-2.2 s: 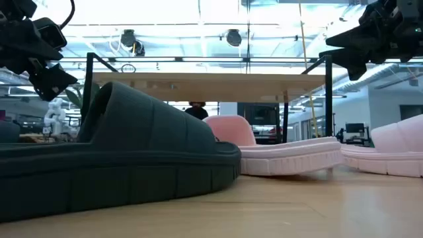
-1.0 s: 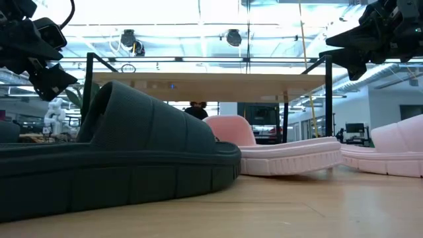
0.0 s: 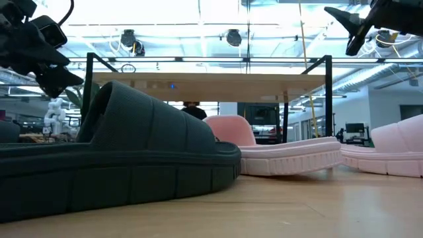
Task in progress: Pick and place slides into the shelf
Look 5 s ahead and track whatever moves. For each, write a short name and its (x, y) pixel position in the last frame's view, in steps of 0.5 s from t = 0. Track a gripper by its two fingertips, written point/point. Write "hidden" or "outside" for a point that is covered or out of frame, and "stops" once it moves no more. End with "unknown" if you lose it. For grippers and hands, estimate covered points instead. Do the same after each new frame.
left gripper: (69, 61)/(83, 81) (89, 44)/(97, 63) (92, 12)/(101, 38) outside outside outside outside outside outside outside outside
right gripper: (338, 0)/(325, 8) (340, 0)/(327, 0) (344, 0)/(329, 0) outside outside outside outside outside outside outside outside

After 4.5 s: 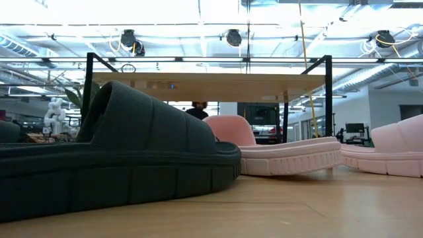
black slide sandal: (7, 138) (7, 138) (7, 138) (7, 138) (7, 138) (7, 138) (7, 138) (7, 138) (7, 138) (8, 137) (9, 109)

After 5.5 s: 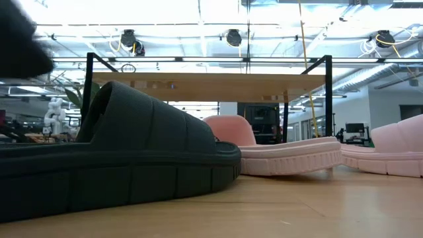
black slide sandal: (10, 41) hidden (157, 20) (158, 29) (159, 37) (159, 46) (147, 25) (139, 32) (139, 44) (137, 55) (131, 58)
left gripper: (0, 26)/(17, 26) outside (151, 10)/(167, 13) (152, 19)/(167, 22) (152, 29)/(168, 32) (153, 38)/(169, 41) (140, 16)/(156, 19) (132, 23)/(148, 25) (134, 36)/(149, 39) (133, 49)/(148, 52) (128, 53)/(144, 56)

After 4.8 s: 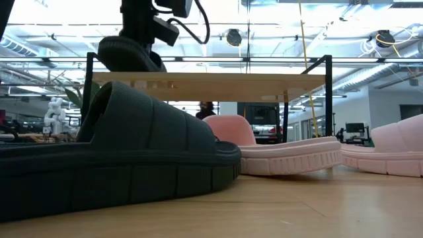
black slide sandal: (132, 58) (131, 58) (130, 59) (128, 59) (127, 59) (127, 59) (133, 49) (134, 51) (135, 53) (136, 52) (141, 50)
wooden shelf with black frame: (209, 93) (209, 93) (208, 93) (207, 92) (205, 92) (205, 92) (215, 91) (215, 91) (216, 91) (216, 91) (222, 90)
left gripper: (128, 53)/(144, 56) (128, 54)/(143, 57) (126, 55)/(142, 57) (126, 55)/(142, 58) (125, 55)/(141, 58) (125, 54)/(141, 57) (133, 44)/(149, 46) (135, 44)/(150, 47) (136, 45)/(152, 47) (137, 44)/(153, 47) (140, 42)/(156, 44)

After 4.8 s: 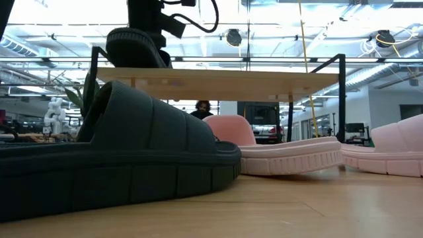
black slide sandal: (138, 51) (144, 48) (145, 50) (146, 51) (146, 49) (146, 43) (147, 44) (147, 43) (147, 43) stops
wooden shelf with black frame: (217, 91) (230, 89) (230, 89) (230, 89) (234, 88) (241, 85) stops
left gripper: (138, 44)/(154, 46) (143, 38)/(159, 41) (143, 41)/(159, 44) (144, 43)/(160, 46) (144, 41)/(161, 44) (146, 35)/(163, 38) stops

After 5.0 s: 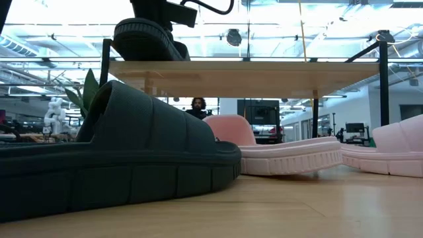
black slide sandal: (150, 42) (150, 45) (148, 45) (141, 38) (146, 36) (152, 36) (153, 36) (153, 36) (153, 36) (153, 36) (150, 36)
wooden shelf with black frame: (241, 85) (242, 85) (241, 85) (235, 83) (234, 82) (234, 82) (234, 82) (234, 82) (234, 82) (234, 82) (230, 82)
left gripper: (147, 34)/(164, 37) (147, 34)/(168, 38) (149, 34)/(170, 43) (141, 27)/(159, 33) (145, 24)/(161, 28) (150, 22)/(164, 24) (145, 17)/(157, 19) outside (204, 22)/(211, 17) (199, 43)/(208, 34) (186, 48)/(194, 42)

